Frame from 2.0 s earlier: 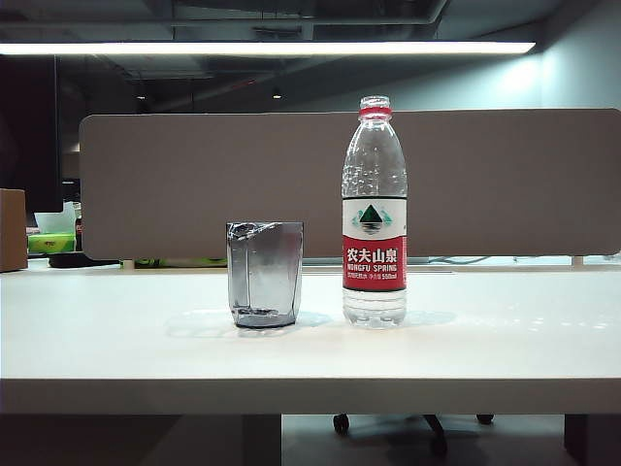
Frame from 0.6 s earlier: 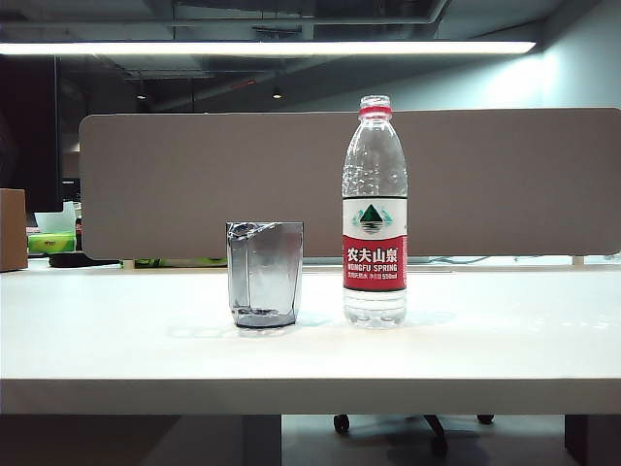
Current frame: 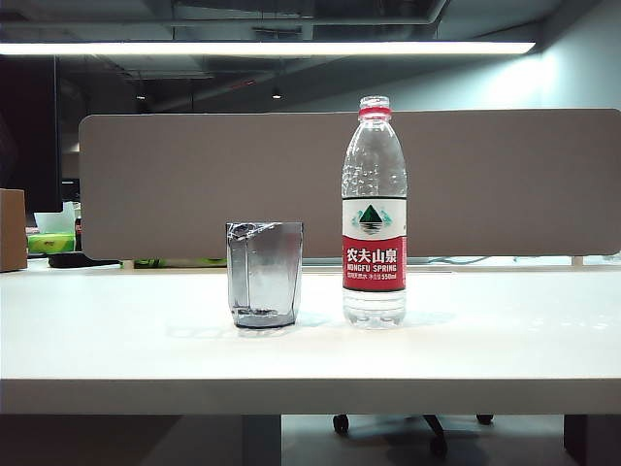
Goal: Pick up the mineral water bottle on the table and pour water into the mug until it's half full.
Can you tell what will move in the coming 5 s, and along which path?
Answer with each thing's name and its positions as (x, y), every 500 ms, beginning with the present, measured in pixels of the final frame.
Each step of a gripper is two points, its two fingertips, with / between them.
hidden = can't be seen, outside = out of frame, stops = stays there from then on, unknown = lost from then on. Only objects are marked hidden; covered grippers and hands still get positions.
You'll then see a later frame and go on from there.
clear water bottle with red and white label: (375, 214) (375, 214) (375, 214) (375, 214) (375, 214) (375, 214) (365, 214) (364, 214) (362, 214) (370, 212) (395, 204)
robot's right gripper: outside outside (513, 99)/(541, 104) (497, 207)/(522, 214) (409, 215)/(487, 213) (348, 247)/(420, 243) (330, 251)/(400, 250) (327, 246)/(393, 247) (326, 246)/(376, 246) (337, 249)/(371, 243) (407, 241)/(427, 212)

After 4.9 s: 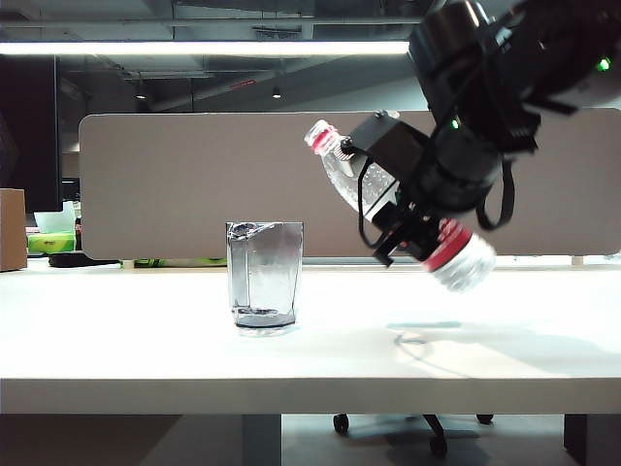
clear water bottle with red and white label: (396, 206) (391, 191) (386, 188) (405, 193) (411, 191) (400, 183) (389, 177) (366, 134) (375, 190) (371, 206) (371, 214)
robot's right gripper: (399, 247)/(423, 220) (413, 213)/(420, 179) (416, 214)/(412, 178) (435, 218)/(428, 182) (441, 215)/(434, 179) (429, 207)/(423, 170) (410, 209)/(421, 173) (347, 173)/(385, 168) (347, 224)/(384, 223) (344, 240)/(382, 239) (329, 254)/(398, 251)

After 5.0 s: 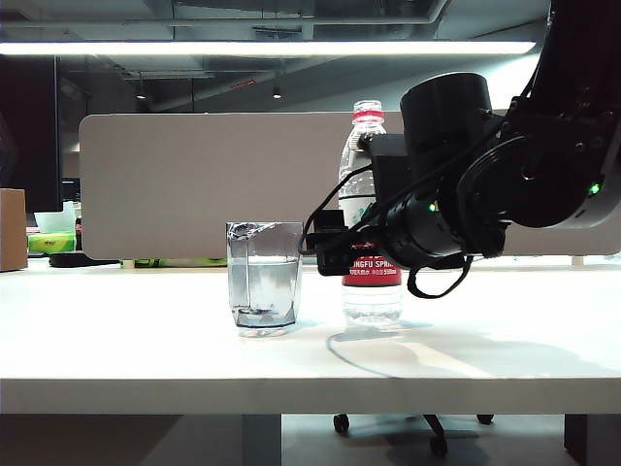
clear water bottle with red and white label: (371, 215) (387, 214) (393, 214) stops
robot's right gripper: (330, 254)/(399, 251) (363, 218)/(438, 209) (391, 188)/(402, 187) (326, 114)/(330, 115) (319, 108)/(322, 109) (348, 34)/(352, 34) outside outside outside outside outside

